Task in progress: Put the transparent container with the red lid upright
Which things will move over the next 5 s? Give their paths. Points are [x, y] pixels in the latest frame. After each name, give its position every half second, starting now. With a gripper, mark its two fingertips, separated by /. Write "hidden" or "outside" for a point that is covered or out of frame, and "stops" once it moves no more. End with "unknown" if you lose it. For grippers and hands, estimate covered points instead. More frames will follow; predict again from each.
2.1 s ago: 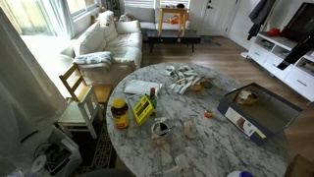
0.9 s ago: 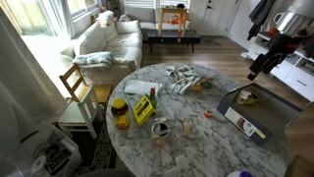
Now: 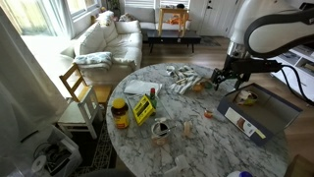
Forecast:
clear container with red lid: [209, 113] [209, 113] [209, 113] [209, 113] [208, 113] [207, 114] [204, 117] [202, 118] stops
gripper: [235, 88]/[217, 89] [230, 94]/[212, 92] [224, 103]/[208, 100] [218, 108]/[202, 105] [216, 109]/[203, 106] [213, 110]/[205, 109] [210, 115]/[201, 113] [216, 114]/[200, 109] [216, 118]/[200, 112] [213, 120]/[198, 113] [209, 121]/[198, 115]

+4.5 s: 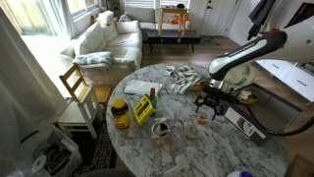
clear container with red lid: [202, 118] [202, 119] [205, 117] [209, 114] [209, 114] [207, 114] [204, 118] stops
gripper: [212, 120]/[198, 113] [209, 121]/[199, 115] [210, 118]/[202, 114] [214, 114]/[205, 112] [214, 115]/[205, 113] [213, 116]/[202, 115] [214, 118]/[198, 116] [213, 114]/[197, 110] [213, 108]/[198, 102] [215, 112]/[199, 104] [216, 118]/[200, 110]

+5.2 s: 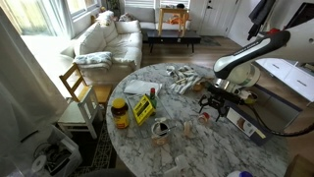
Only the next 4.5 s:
clear container with red lid: [204, 118] [207, 119] [206, 116] [206, 112] [209, 109] [209, 111] hidden hidden hidden [207, 112]
gripper: [216, 121]/[201, 113] [213, 123]/[203, 117] [211, 121]/[203, 117] [211, 112]/[203, 109] [215, 108]/[207, 106] [215, 108]/[207, 106] [213, 110]/[206, 107] [214, 108]/[206, 105] [214, 107]/[200, 102] [217, 95]/[202, 91]

